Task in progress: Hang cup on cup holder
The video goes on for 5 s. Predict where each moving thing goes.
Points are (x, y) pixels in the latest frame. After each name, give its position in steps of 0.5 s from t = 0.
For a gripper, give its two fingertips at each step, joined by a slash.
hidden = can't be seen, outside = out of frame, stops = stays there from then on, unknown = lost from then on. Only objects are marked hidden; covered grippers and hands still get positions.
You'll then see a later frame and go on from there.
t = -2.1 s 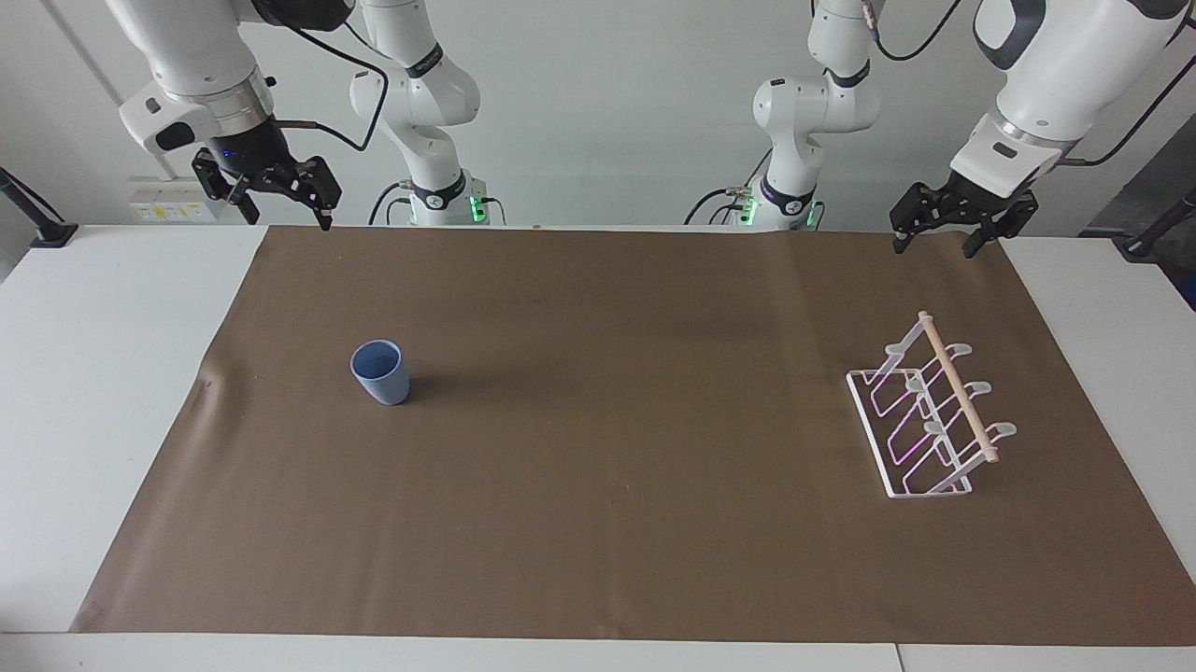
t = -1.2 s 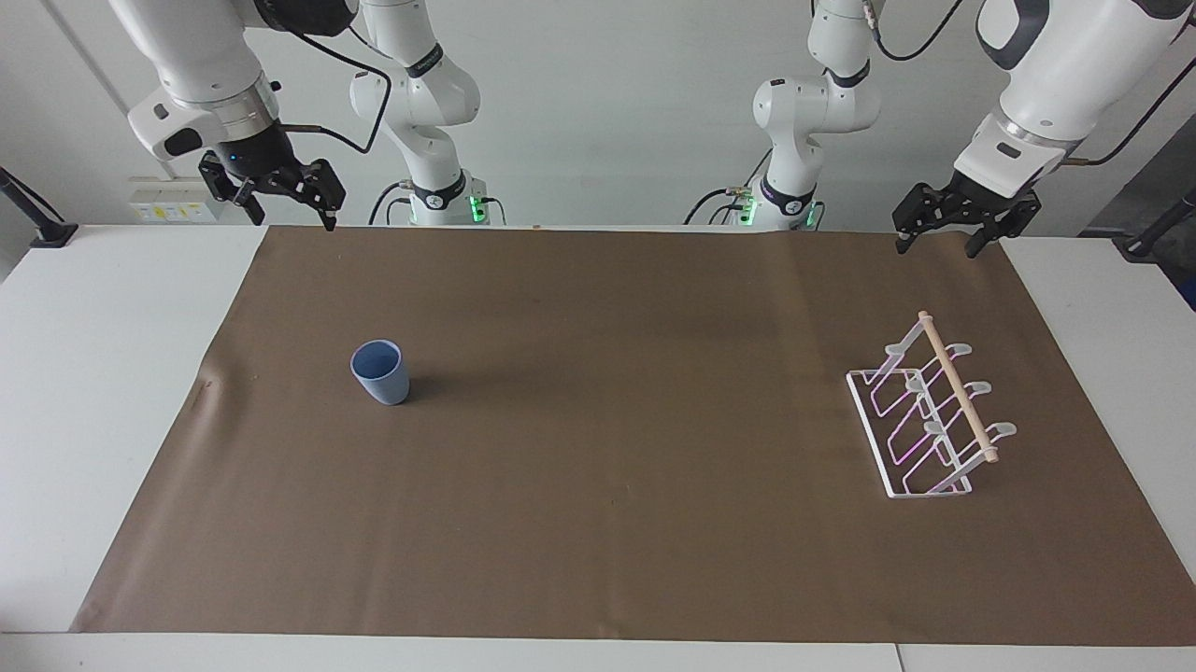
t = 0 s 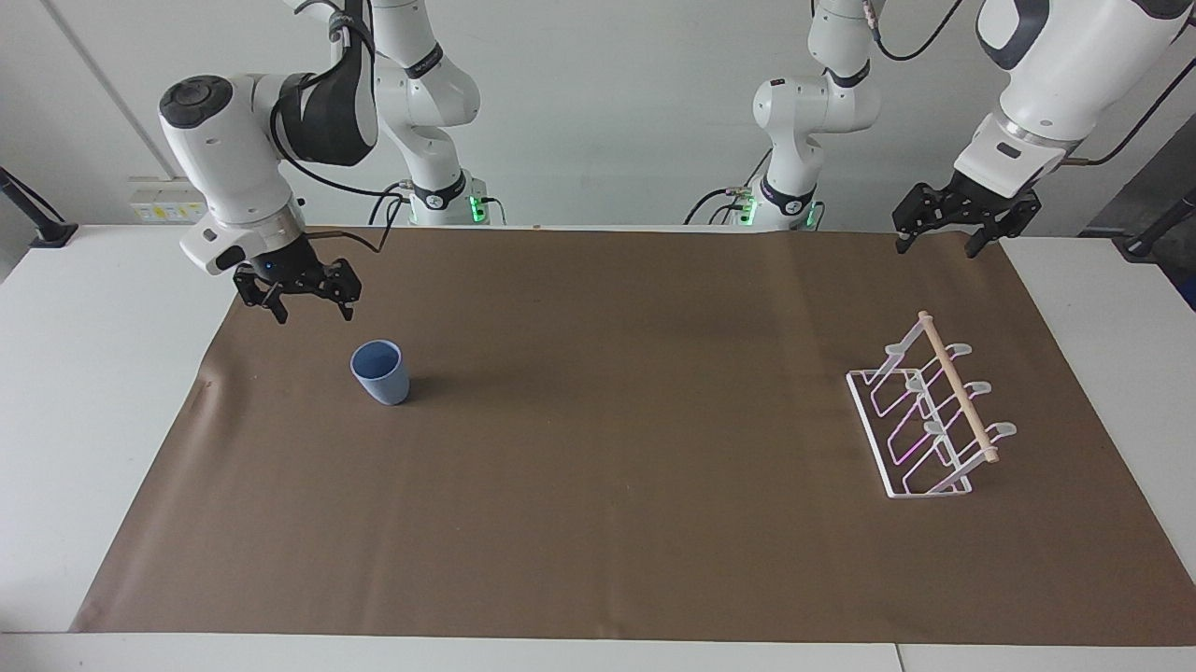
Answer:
blue cup: (381, 371) (381, 371) (381, 371) (381, 371) (381, 371) (383, 371) (386, 366) (396, 353) (437, 326) (492, 295) (540, 263)
robot's left gripper: (904, 248)/(970, 251) (904, 248)/(970, 251) (904, 248)/(970, 251) (904, 248)/(970, 251) (904, 248)/(970, 251) (904, 248)/(970, 251) (904, 248)/(970, 251) (904, 248)/(970, 251) (904, 248)/(969, 251) (905, 245)/(969, 248) (855, 238)/(906, 244)
robot's right gripper: (285, 317)/(346, 314) (312, 369)/(369, 364) (321, 368)/(376, 360) (328, 370)/(378, 362) (345, 371)/(372, 367) (348, 371)/(369, 368) (363, 371)/(365, 370) (364, 357)/(367, 356) (410, 331)/(413, 330) (467, 306)/(469, 304) (515, 275)/(516, 273)

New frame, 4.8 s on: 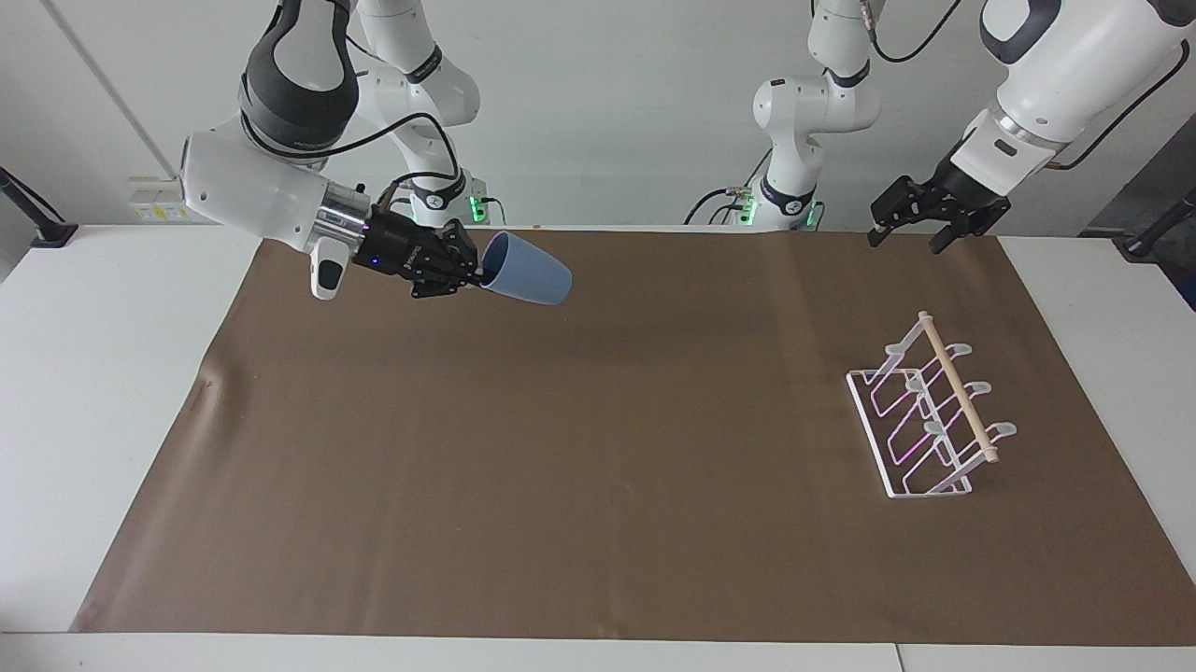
blue cup: (525, 269) (568, 252) (613, 245) (644, 243) (657, 240) stops
robot's left gripper: (874, 241)/(931, 247) (821, 232)/(856, 235) (770, 248)/(784, 237) (706, 242)/(724, 226) (692, 251)/(701, 225) (688, 262)/(684, 229) (678, 264)/(668, 225) (684, 266)/(669, 226) stops
robot's right gripper: (498, 283)/(500, 281) (542, 268)/(543, 266) (586, 258)/(586, 256) (630, 254)/(631, 253) stops

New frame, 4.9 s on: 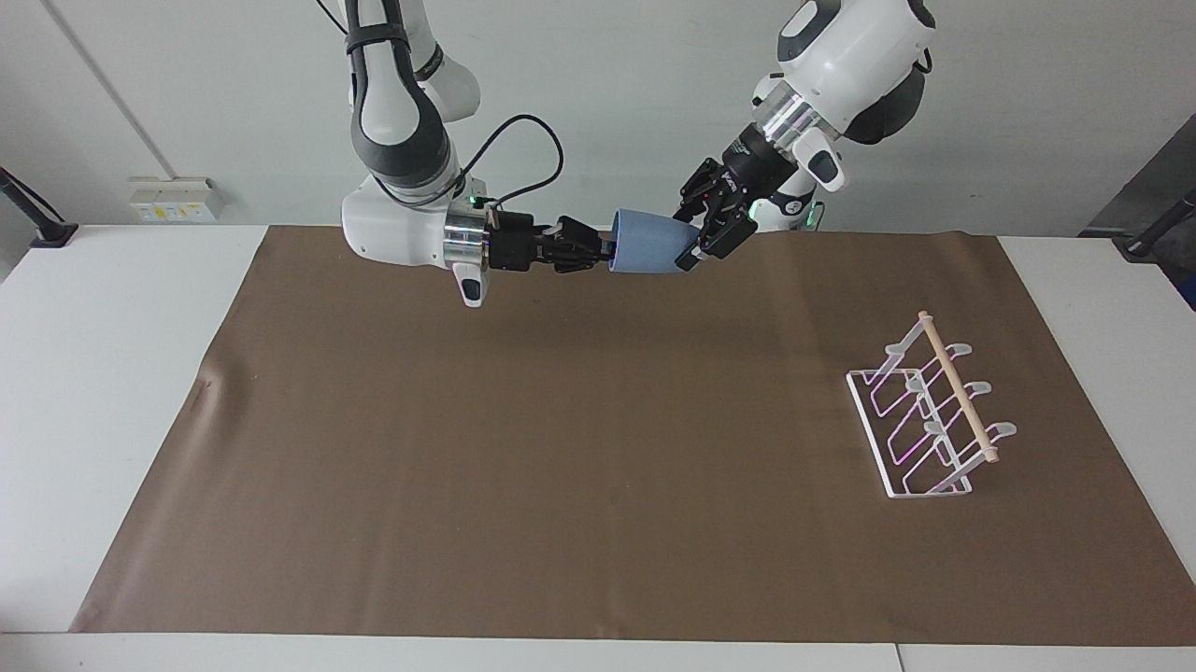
blue cup: (654, 243) (654, 243) (654, 243) (656, 245) (659, 246) (685, 262) (757, 298) (823, 325) (900, 359) (934, 390) (955, 415)
robot's left gripper: (682, 265)/(670, 235) (682, 265)/(670, 235) (682, 265)/(670, 235) (684, 266)/(671, 236) (685, 266)/(671, 236) (712, 281)/(698, 253) (788, 309)/(775, 285) (857, 332)/(857, 308) (931, 372)/(942, 345) (971, 407)/(988, 377) (968, 425)/(989, 394)
robot's right gripper: (628, 253)/(629, 252) (628, 253)/(629, 252) (629, 253)/(629, 252) (625, 256)/(630, 241) (612, 260)/(618, 237) (554, 271)/(570, 243) (486, 296)/(526, 275) (403, 324)/(460, 314) (327, 306)/(393, 304) (273, 264)/(339, 267) (270, 252)/(334, 256)

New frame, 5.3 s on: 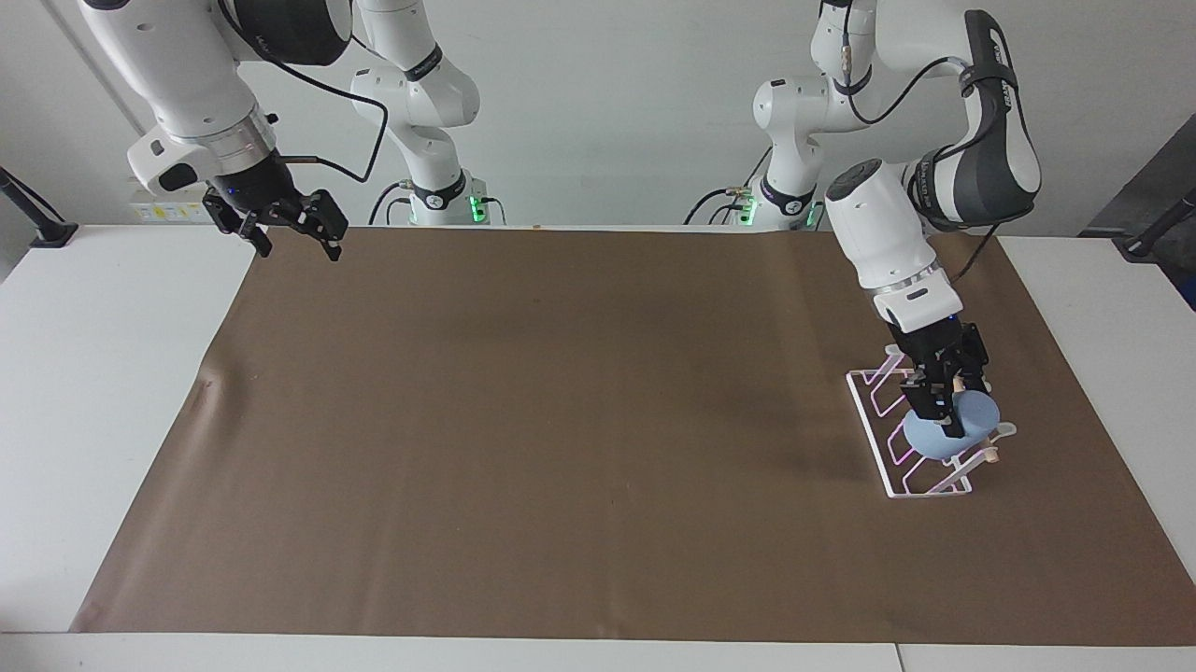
blue cup: (951, 424) (929, 427) (925, 427) (927, 426) (912, 441) stops
robot's left gripper: (961, 435)/(985, 405) (937, 441)/(962, 412) (934, 439)/(957, 410) (935, 436)/(959, 407) (934, 436)/(963, 404) (934, 423)/(967, 386) (907, 383)/(944, 349) (893, 335)/(945, 311) (888, 308)/(949, 294) (893, 293)/(956, 286) (914, 275)/(979, 274)
robot's right gripper: (270, 251)/(334, 255) (276, 251)/(341, 254) (272, 249)/(336, 253) (259, 248)/(322, 253) (264, 248)/(328, 253) (266, 248)/(331, 253) (263, 244)/(327, 248) (258, 239)/(323, 243) (263, 239)/(327, 243) (263, 237)/(325, 242) (249, 237)/(314, 244)

